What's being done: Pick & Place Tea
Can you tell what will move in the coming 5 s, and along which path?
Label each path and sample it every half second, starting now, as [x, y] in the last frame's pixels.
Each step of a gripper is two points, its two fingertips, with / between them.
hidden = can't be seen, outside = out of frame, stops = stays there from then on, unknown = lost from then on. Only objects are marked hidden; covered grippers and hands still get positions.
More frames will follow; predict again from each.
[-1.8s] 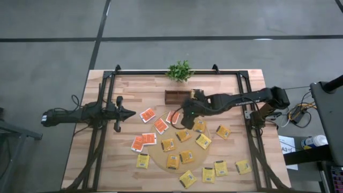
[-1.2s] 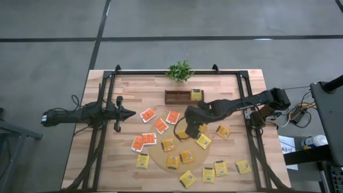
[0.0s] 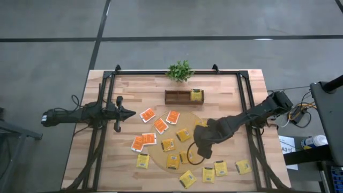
yellow tea packet: hidden hidden hidden [203, 141] [203, 141] [203, 141] [203, 141] hidden hidden hidden [195, 85]
robot's right gripper: [202, 144]/[204, 138] [206, 148]/[209, 142] [201, 149]/[205, 141] [200, 145]/[204, 137] [201, 144]/[204, 136] [201, 143]/[203, 138] [202, 142]/[203, 140] [202, 138]/[203, 137] [190, 118]/[190, 117] [190, 91]/[190, 90] [196, 86]/[196, 86]

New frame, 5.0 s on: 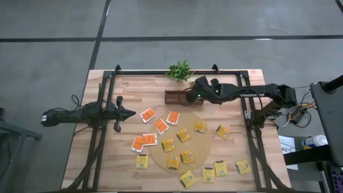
yellow tea packet: [195, 85] [196, 87] [197, 89] [197, 90] [196, 91] [196, 92] [196, 93] stops
robot's right gripper: [196, 86]/[196, 86] [200, 89]/[201, 89] [199, 90]/[199, 90] [197, 93]/[198, 93] [198, 93]/[199, 92] [197, 93]/[198, 92] [197, 93]/[200, 93] [194, 90]/[198, 89] [190, 85]/[192, 83] [187, 104]/[187, 104] [192, 141]/[192, 141]

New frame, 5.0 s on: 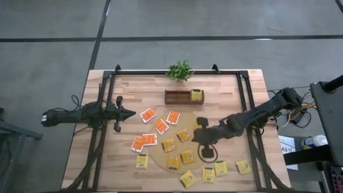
robot's right gripper: [192, 141]/[192, 141] [186, 154]/[186, 154] [185, 174]/[184, 172] [192, 178]/[188, 171] [193, 190]/[186, 181] [194, 189]/[186, 181] [191, 185]/[184, 177] [191, 184]/[185, 177] [191, 184]/[185, 177] [189, 182]/[186, 178] [185, 177]/[184, 175]

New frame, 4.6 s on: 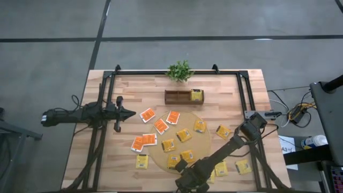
robot's right gripper: [189, 181]/[187, 178] [183, 174]/[182, 172] [171, 147]/[170, 144] [167, 115]/[168, 112] [175, 88]/[176, 86] [187, 84]/[189, 83] [203, 85]/[205, 84] [198, 91]/[200, 90] stops

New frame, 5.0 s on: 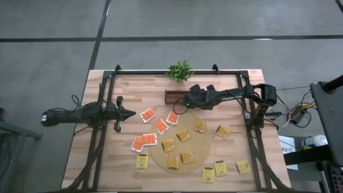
robot's right gripper: [196, 92]/[198, 92] [195, 92]/[197, 91] [196, 93]/[197, 93] [196, 93]/[198, 92] [197, 91]/[199, 91] [196, 91]/[199, 90] [194, 91]/[200, 90] [195, 86]/[201, 84] [182, 81]/[187, 77] [176, 88]/[177, 88] [181, 94]/[181, 94]

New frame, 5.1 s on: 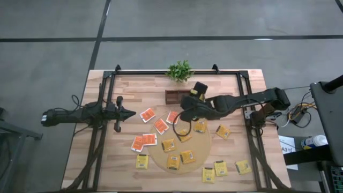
robot's right gripper: [184, 95]/[184, 95] [189, 110]/[189, 110] [192, 143]/[192, 143] [204, 157]/[204, 157] [206, 159]/[206, 159] [199, 159]/[199, 159] [197, 160]/[196, 155] [203, 165]/[200, 158] [219, 173]/[215, 167] [222, 170]/[219, 163] [219, 168]/[223, 163]

